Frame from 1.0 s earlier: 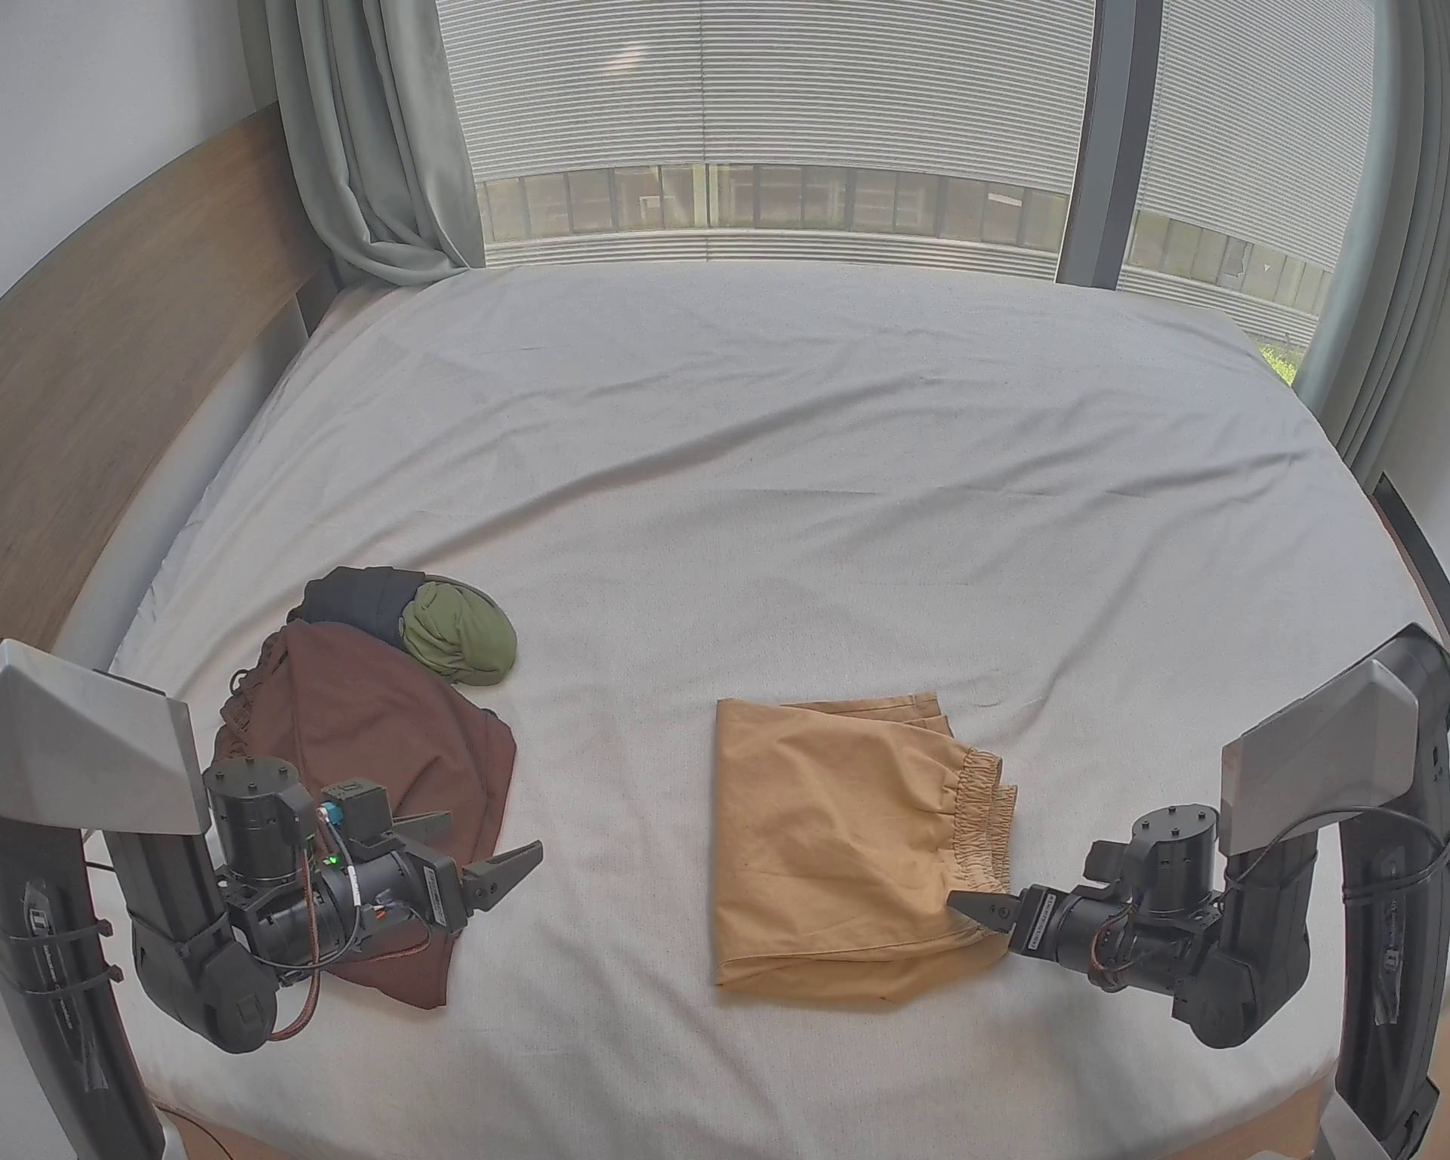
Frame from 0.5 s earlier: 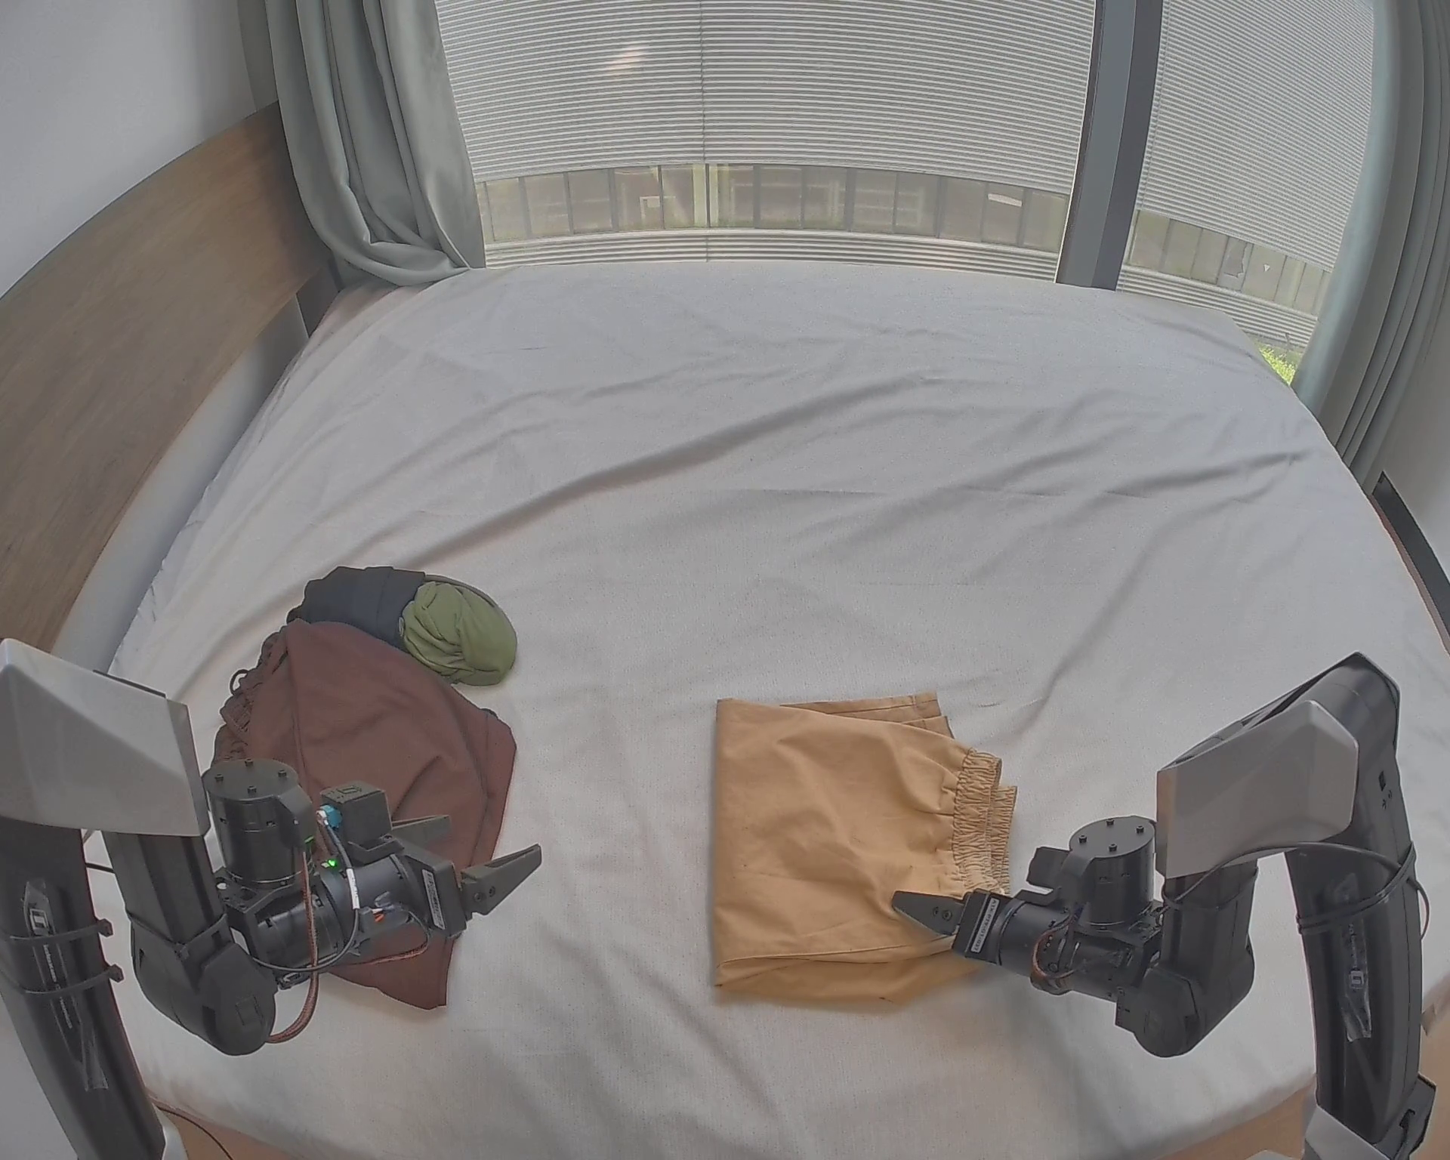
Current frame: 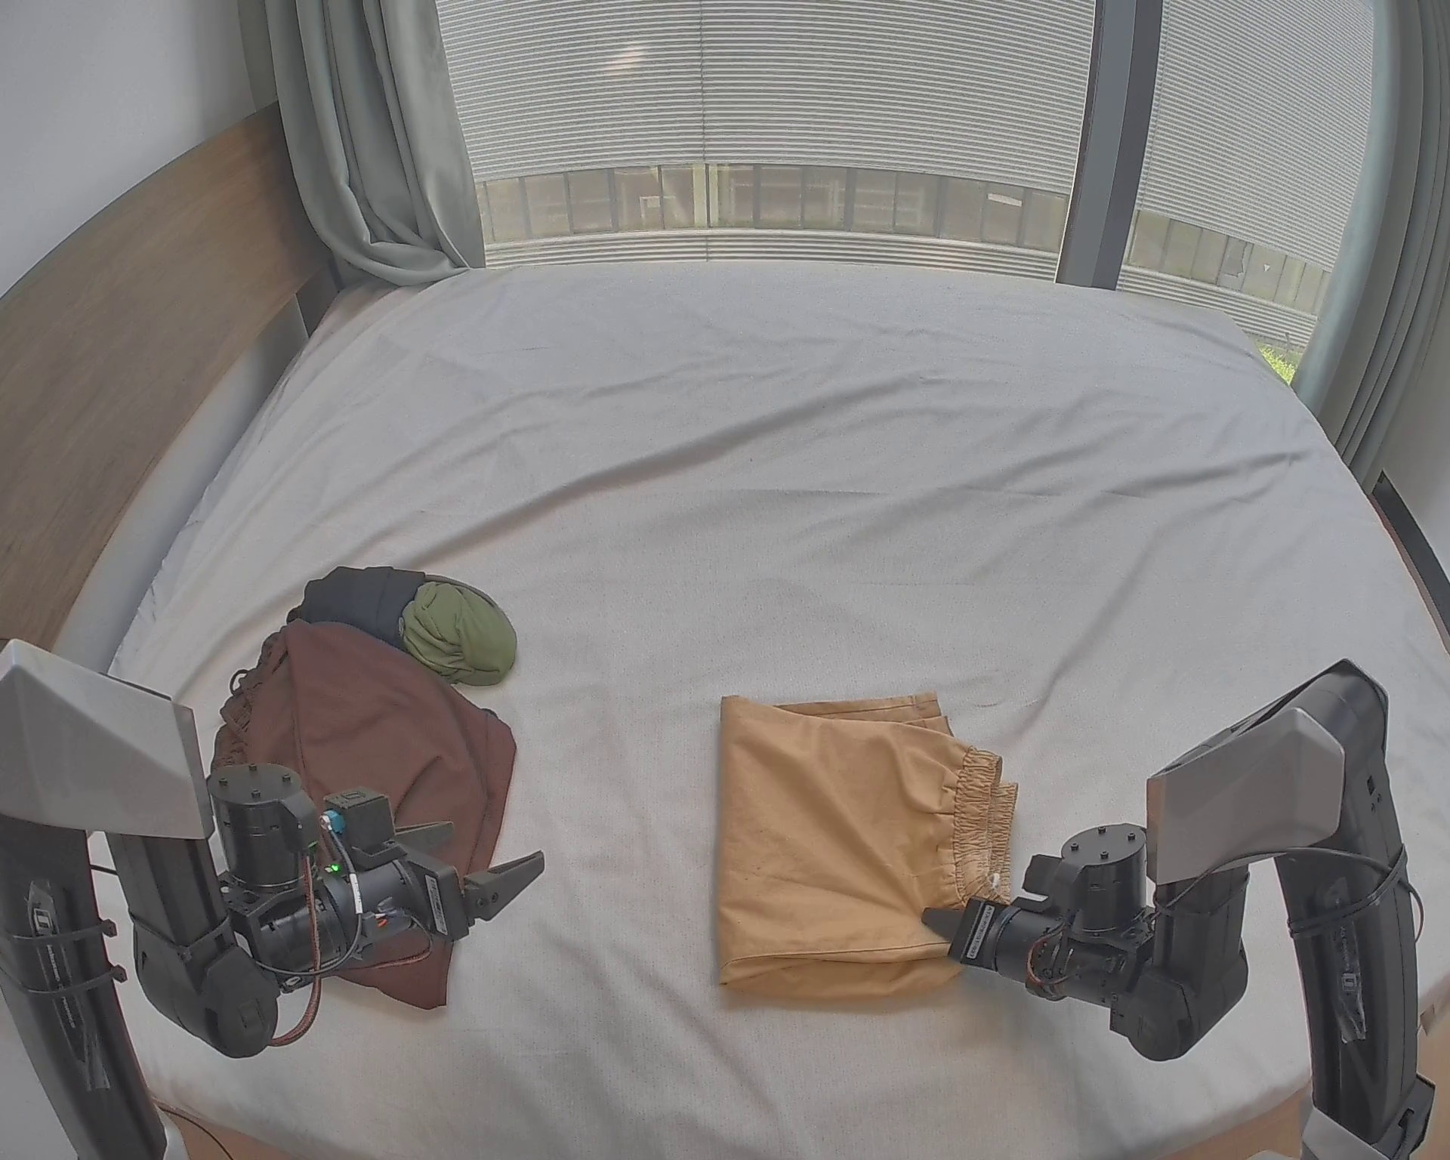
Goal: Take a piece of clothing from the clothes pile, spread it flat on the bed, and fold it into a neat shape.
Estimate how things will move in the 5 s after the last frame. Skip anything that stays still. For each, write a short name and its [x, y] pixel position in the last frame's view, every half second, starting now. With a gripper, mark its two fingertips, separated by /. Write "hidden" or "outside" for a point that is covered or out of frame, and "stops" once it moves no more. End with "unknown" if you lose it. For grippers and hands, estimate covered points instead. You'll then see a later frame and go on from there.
tan folded shorts: [856, 850] [850, 822] [844, 794] [831, 741] [817, 677] [808, 626] [796, 602] [786, 569] [777, 561] [781, 629] [792, 686]
robot's left gripper: [452, 825]/[538, 857] [454, 831]/[539, 863] [458, 839]/[544, 871] [462, 846]/[548, 879] [466, 850]/[552, 884] [467, 850]/[552, 885] [466, 849]/[552, 883] [468, 855]/[554, 888] [470, 859]/[555, 892] [470, 862]/[556, 895] [478, 868]/[563, 903]
robot's right gripper: [930, 910]/[942, 914] [924, 878]/[935, 881] [905, 775]/[915, 778] [882, 703]/[892, 706] [865, 606]/[875, 611] [852, 558]/[862, 565] [834, 528]/[844, 535] [823, 494]/[833, 501] [820, 462]/[829, 470] [820, 596]/[830, 601] [866, 714]/[876, 718]

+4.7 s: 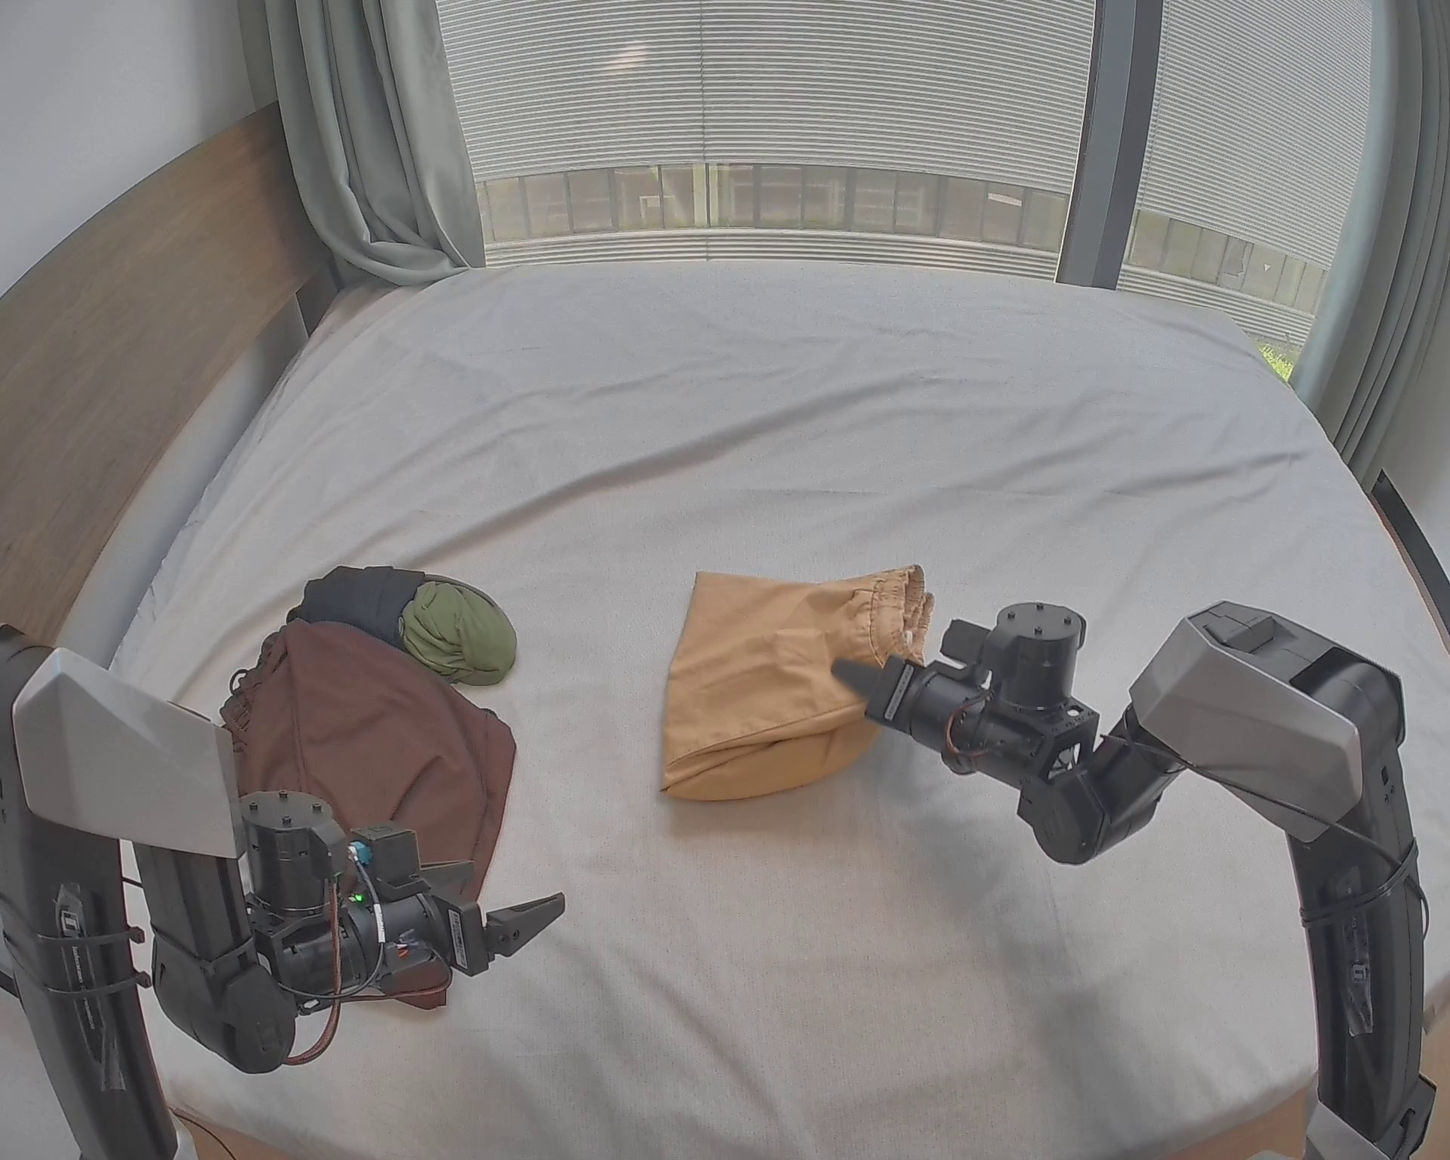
tan folded shorts: [786, 677] [795, 692] [805, 706] stops
robot's left gripper: [474, 864]/[559, 898] [479, 869]/[564, 904] [479, 868]/[564, 903] [479, 866]/[564, 901] [479, 865]/[564, 900] [477, 862]/[563, 897] [446, 810]/[536, 849] [368, 788]/[461, 847] [258, 875]/[342, 969] [175, 958]/[257, 1070] [93, 974]/[196, 1042]
robot's right gripper: [839, 658]/[849, 662] [871, 736]/[881, 740] [864, 722]/[927, 746] [924, 605]/[986, 640] [855, 635]/[921, 663] [865, 681]/[931, 704] [940, 653]/[1014, 665] [1136, 647]/[1203, 644] [1343, 706]/[1383, 694] [1345, 956]/[1400, 909] [1400, 932]/outside

